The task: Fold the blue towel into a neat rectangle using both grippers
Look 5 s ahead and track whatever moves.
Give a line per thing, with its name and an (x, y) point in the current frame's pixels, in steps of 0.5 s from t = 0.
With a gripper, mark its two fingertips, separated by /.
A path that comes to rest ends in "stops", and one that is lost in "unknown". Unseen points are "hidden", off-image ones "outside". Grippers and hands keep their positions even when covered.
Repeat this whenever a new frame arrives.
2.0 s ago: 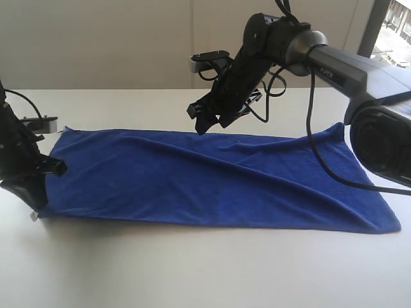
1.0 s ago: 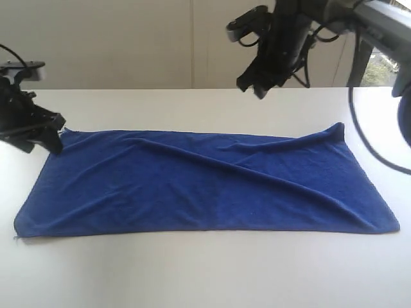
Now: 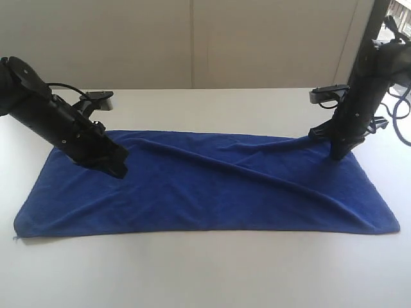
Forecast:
blue towel: (208, 184) (212, 191) (212, 191) (215, 188) (216, 186) (217, 185) (218, 184) (218, 184) (220, 186) stops
robot's left gripper: (123, 173)/(124, 173) (123, 171)/(124, 171) (123, 170)/(124, 170) (123, 169)/(124, 170) (123, 169)/(124, 170) (53, 182)/(54, 183) (37, 222)/(39, 223) (32, 187)/(34, 188) (28, 185)/(30, 187) (63, 194)/(65, 195) (68, 194)/(70, 195)
robot's right gripper: (333, 162)/(334, 162) (353, 186)/(353, 186) (354, 140)/(354, 140) (351, 151)/(351, 151) (351, 138)/(352, 138) (352, 129)/(352, 129) (372, 209)/(372, 209) (389, 244)/(389, 244) (404, 249)/(404, 249) (403, 161)/(404, 160) (371, 153)/(373, 153)

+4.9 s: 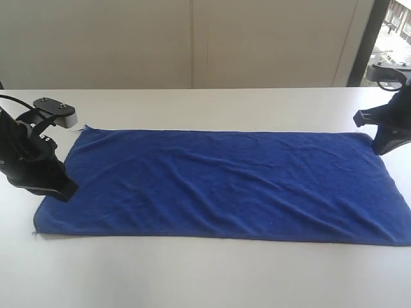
blue towel: (220, 187) (220, 187) (220, 187) (220, 186) (210, 185) (166, 185) (142, 185) (137, 185) stops
robot's left gripper: (68, 194)/(70, 195) (69, 192)/(70, 193) (70, 190)/(72, 191) (70, 190)/(72, 191) (70, 189)/(72, 190) (48, 169)/(51, 170) outside outside outside outside (33, 156)/(35, 156)
robot's right gripper: (374, 152)/(374, 152) (376, 172)/(396, 170) (370, 177)/(390, 176) (377, 176)/(378, 176) (350, 157)/(351, 157) (180, 149)/(181, 148) (93, 142)/(94, 142) (78, 152)/(82, 152) (65, 130)/(105, 126) (186, 122)/(188, 122) (205, 155)/(205, 155)

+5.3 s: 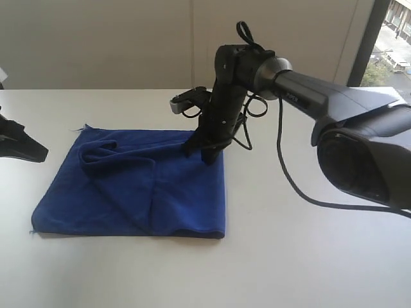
blue towel: (137, 185) (151, 186) (187, 185) (206, 187) (203, 194) (202, 196) stops
robot's left gripper: (43, 157)/(44, 157) (43, 156)/(44, 156) (43, 158)/(45, 158) (36, 143)/(38, 143) (36, 144)/(38, 144) (92, 116)/(94, 116) (151, 135)/(165, 141) (158, 145)/(173, 154) (163, 154)/(165, 156) (161, 116)/(163, 117) (139, 139)/(143, 143)
robot's right gripper: (205, 161)/(206, 161) (218, 179)/(218, 179) (277, 170)/(277, 170) (175, 183)/(175, 183) (171, 213)/(171, 213) (205, 141)/(205, 141) (296, 126)/(297, 126) (292, 158)/(292, 158) (288, 152)/(288, 152) stops

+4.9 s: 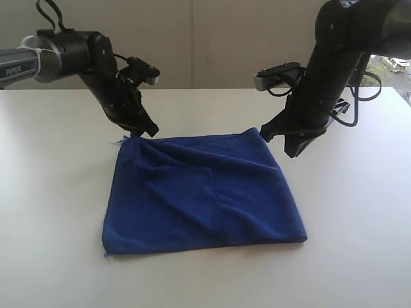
robot's left gripper: (140, 132)/(142, 134) (118, 134)/(134, 145) (111, 119)/(126, 127) (124, 132)/(147, 144) (120, 131)/(143, 141) (132, 136)/(136, 138) (145, 133)/(147, 133) (147, 133)/(148, 133) (146, 133)/(148, 134) (144, 134)/(145, 134) (141, 134)/(143, 135)
robot's right gripper: (288, 154)/(288, 154) (289, 156)/(289, 156) (287, 154)/(287, 154) (285, 153)/(285, 153) (284, 153)/(284, 153) (208, 153)/(213, 152) (202, 175)/(216, 170) (195, 175)/(209, 171) (196, 170)/(197, 170) (149, 199)/(150, 198) (113, 224)/(113, 223)

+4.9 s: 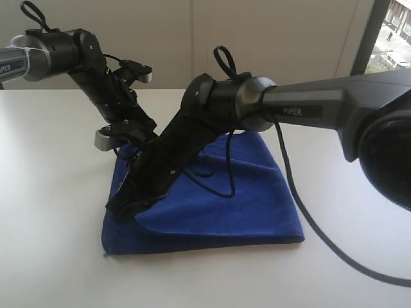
blue towel: (198, 196) (195, 198) (192, 199) (191, 199) (190, 199) (190, 199) (190, 199) (190, 199) (190, 199) (189, 199) (184, 202)
robot's left gripper: (141, 134)/(143, 135) (141, 134)/(143, 135) (141, 134)/(143, 135) (141, 134)/(143, 135) (112, 129)/(114, 130) (95, 128)/(111, 137) (141, 156)/(142, 156) (113, 221)/(115, 222) (95, 247)/(97, 247) (120, 231)/(121, 232) (91, 252)/(93, 253)
robot's right gripper: (117, 222)/(117, 221) (105, 233)/(106, 232) (96, 245)/(105, 239) (106, 236)/(130, 216) (172, 192)/(189, 182) (194, 167)/(211, 159) (229, 139)/(246, 134) (231, 140)/(247, 134) (231, 139)/(247, 134) (231, 141)/(248, 136) (231, 144)/(248, 139)

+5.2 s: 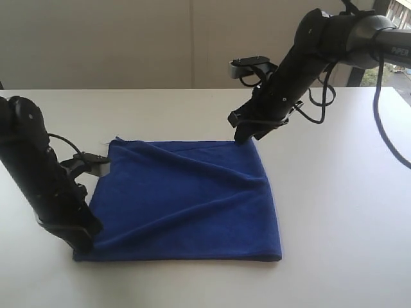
blue towel: (182, 203) (182, 203) (182, 203) (184, 203) (184, 203) (184, 220) (184, 237) (184, 237) (183, 241) (180, 249) (179, 253)
robot's left gripper: (87, 248)/(89, 249) (168, 205)/(170, 206) (198, 239)/(200, 241) (200, 241)/(202, 243) (200, 242)/(201, 243) (199, 277)/(200, 278) (195, 291)/(197, 293) (196, 288)/(197, 290) (196, 294)/(197, 295) outside outside
robot's right gripper: (237, 141)/(254, 137) (235, 113)/(246, 110) (243, 124)/(258, 116) (231, 130)/(244, 120) (235, 144)/(246, 134) (252, 124)/(264, 115) (253, 96)/(267, 92) (307, 108)/(323, 104) (283, 148)/(291, 143) (264, 158)/(276, 145) (253, 168)/(265, 157)

